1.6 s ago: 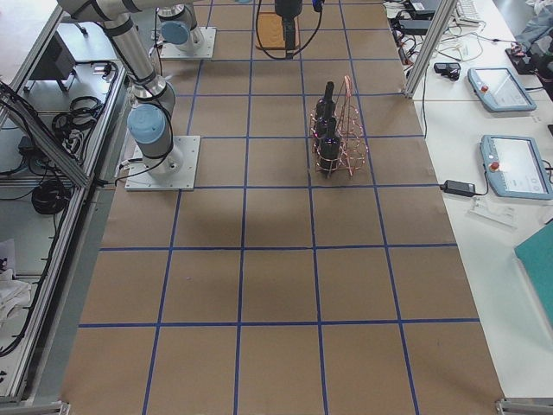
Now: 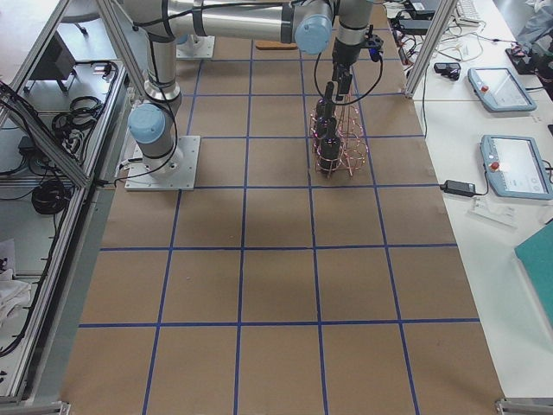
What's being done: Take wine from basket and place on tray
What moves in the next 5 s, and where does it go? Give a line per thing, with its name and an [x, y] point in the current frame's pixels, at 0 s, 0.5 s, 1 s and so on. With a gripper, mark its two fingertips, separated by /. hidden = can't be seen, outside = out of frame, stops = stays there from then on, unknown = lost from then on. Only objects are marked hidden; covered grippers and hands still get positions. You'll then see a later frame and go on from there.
dark wine bottle: [327, 130] [327, 130] [327, 130] [327, 129] [327, 128] [315, 115] [299, 97] [286, 80] [283, 65] [283, 59] [282, 59]
robot's right gripper: [335, 82]/[339, 100] [334, 95]/[337, 113] [330, 100]/[332, 115] [327, 104]/[329, 115] [328, 105]/[329, 111] [327, 79]/[329, 85] [302, 59]/[303, 65] [284, 49]/[285, 54] [283, 37]/[281, 42] [282, 32]/[280, 37] [280, 31]/[277, 37]

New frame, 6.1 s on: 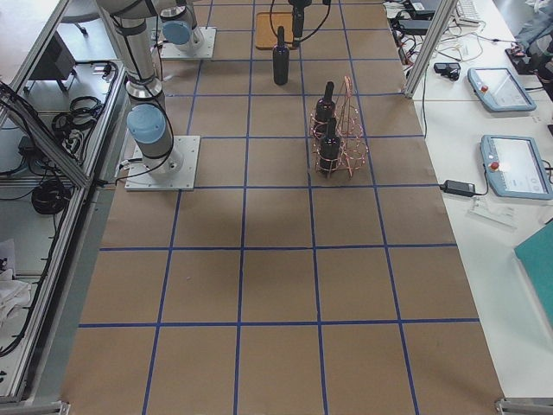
robot's left gripper: outside outside/[283, 11] [284, 18]/[283, 30] [282, 31]/[280, 41] [283, 33]/[281, 41] [282, 37]/[281, 41] [282, 37]/[282, 41] [282, 37]/[282, 42] [283, 32]/[281, 43] [281, 36]/[279, 44] [279, 38]/[278, 42]
robot's right gripper: [295, 34]/[295, 47] [296, 42]/[300, 56] [302, 37]/[306, 52] stops

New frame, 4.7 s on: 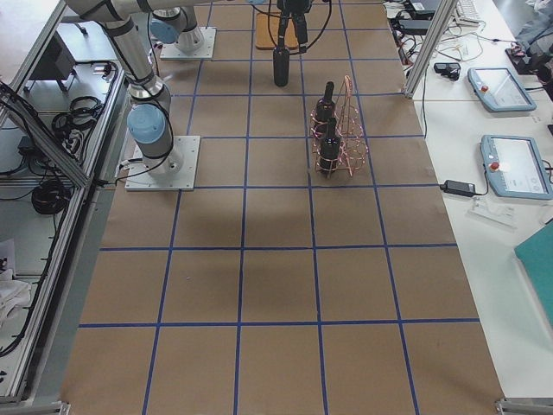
dark wine bottle: [281, 61] hidden hidden hidden hidden [277, 9] [277, 11] stops
robot's left gripper: [281, 37]/[279, 44] [281, 34]/[280, 38] outside/[292, 4] outside outside outside outside outside outside outside outside

